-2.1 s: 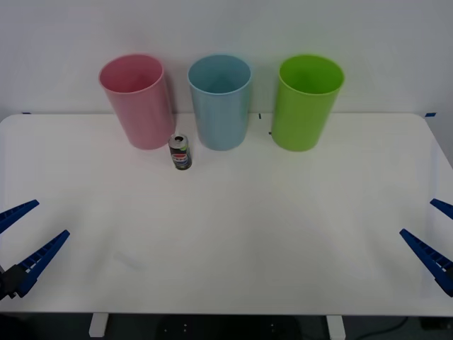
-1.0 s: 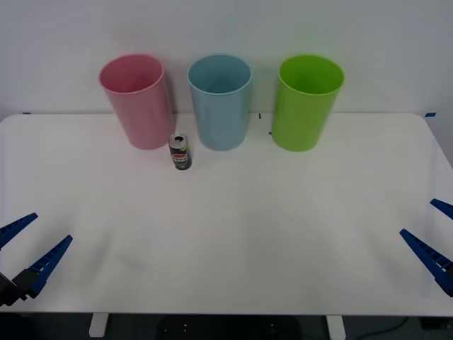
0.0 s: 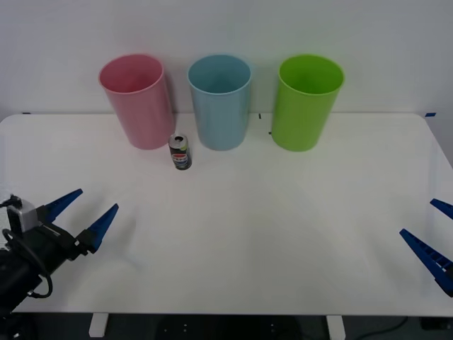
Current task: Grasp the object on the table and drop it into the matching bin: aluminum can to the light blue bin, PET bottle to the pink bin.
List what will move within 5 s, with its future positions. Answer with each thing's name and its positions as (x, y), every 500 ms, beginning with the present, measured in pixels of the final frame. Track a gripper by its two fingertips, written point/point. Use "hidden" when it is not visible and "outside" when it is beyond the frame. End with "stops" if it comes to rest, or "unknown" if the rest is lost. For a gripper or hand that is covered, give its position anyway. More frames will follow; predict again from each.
robot's left gripper: (119, 201)/(86, 188) (146, 184)/(114, 172) (163, 176)/(132, 165) (177, 170)/(147, 159) (188, 163)/(157, 154) (193, 157)/(161, 149) (199, 152)/(167, 145) (200, 151)/(167, 144) (188, 149)/(178, 147) (184, 148)/(182, 148) (180, 148)/(178, 147)

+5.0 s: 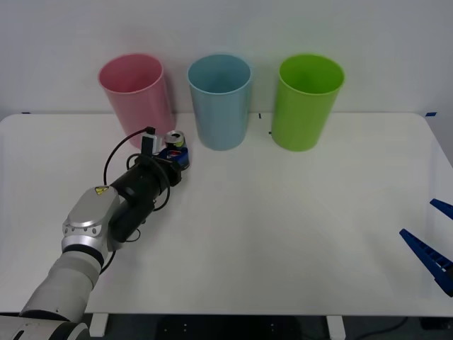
black Pepsi aluminum can: (178, 150) (172, 144) (166, 137) (173, 106) (181, 74) (190, 49) (203, 37) (213, 28) (217, 43) (220, 65) hidden
robot's left gripper: (180, 148)/(178, 147) (177, 140)/(176, 140) (169, 132)/(167, 131) (170, 107)/(168, 107) (179, 63)/(176, 63) (197, 43)/(195, 43) (212, 30)/(209, 30) (216, 24)/(214, 24) (218, 26)/(216, 26) (233, 26)/(203, 25) (236, 26)/(196, 26)

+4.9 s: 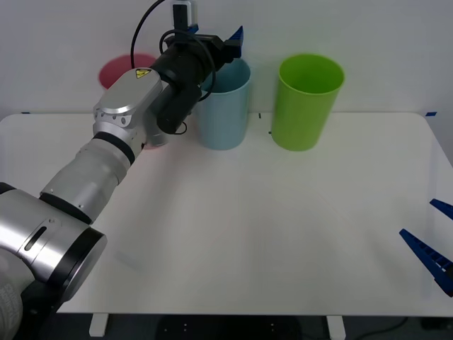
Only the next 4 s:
robot's left gripper: (237, 26)/(197, 25) (232, 34)/(193, 34) (205, 50)/(169, 51) (177, 74)/(143, 71) (137, 103)/(104, 95) (88, 144)/(54, 130) (32, 192)/outside (3, 223)/outside outside

